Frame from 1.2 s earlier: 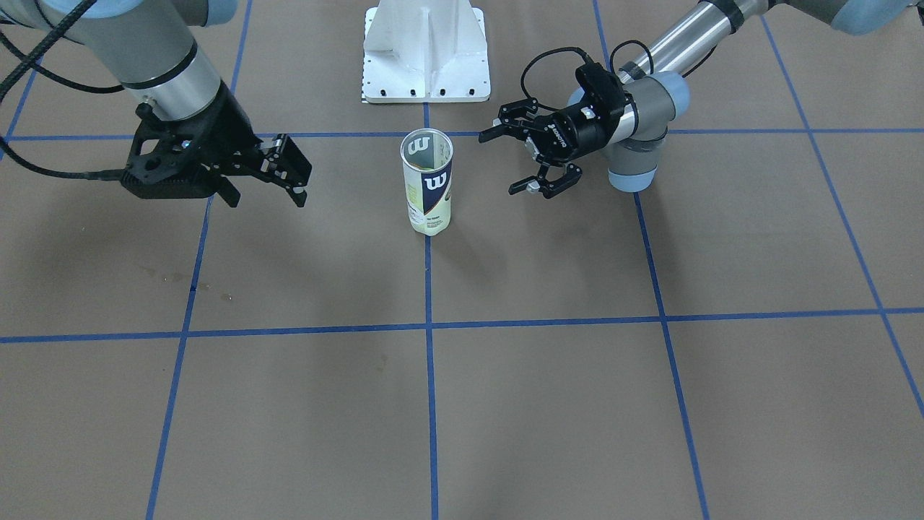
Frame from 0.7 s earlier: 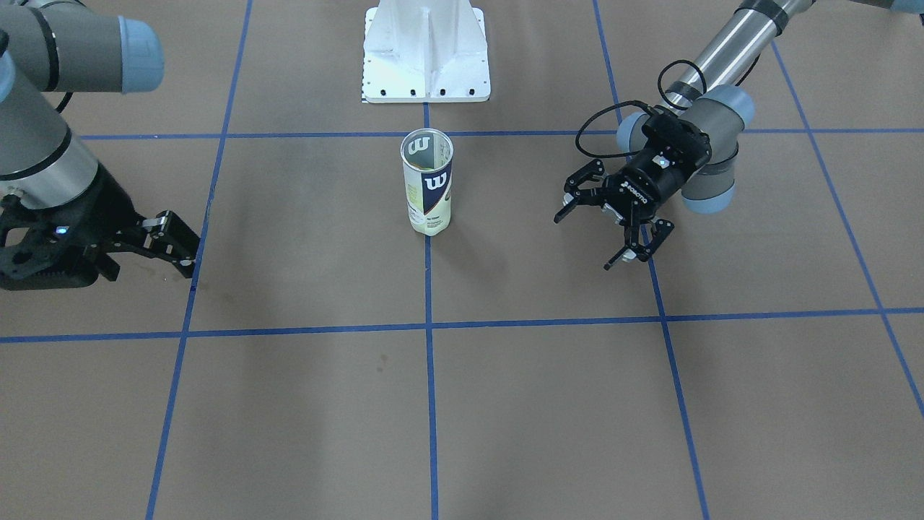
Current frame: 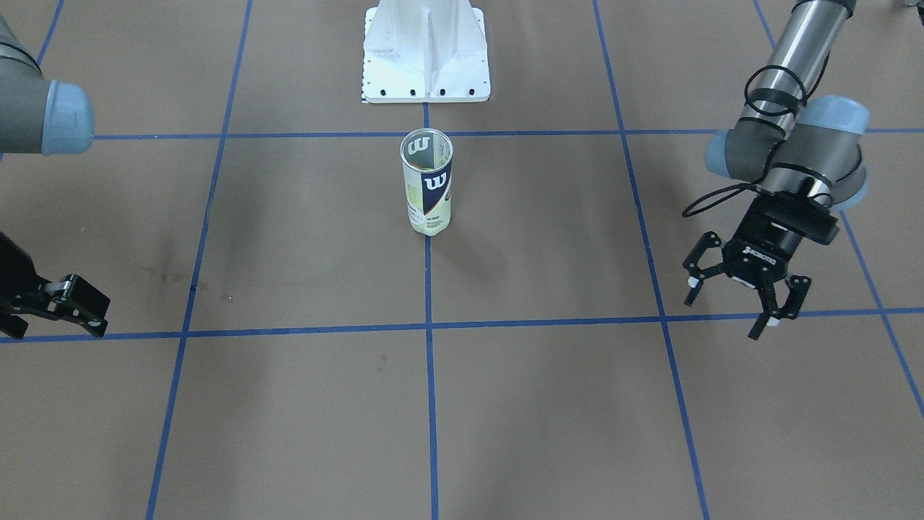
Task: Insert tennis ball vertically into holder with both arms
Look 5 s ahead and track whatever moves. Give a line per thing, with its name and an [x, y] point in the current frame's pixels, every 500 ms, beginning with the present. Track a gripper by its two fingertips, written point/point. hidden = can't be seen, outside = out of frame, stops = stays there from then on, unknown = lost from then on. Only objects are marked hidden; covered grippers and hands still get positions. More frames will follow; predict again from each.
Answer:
robot's left gripper: [748, 338]/[688, 307] [874, 343]/[812, 320] outside/[885, 301] outside/[915, 267] outside/[916, 236] outside/[919, 200] outside outside outside/[922, 177] stops
robot's right gripper: [106, 329]/[32, 331] [49, 363]/outside outside outside outside outside outside outside outside outside outside

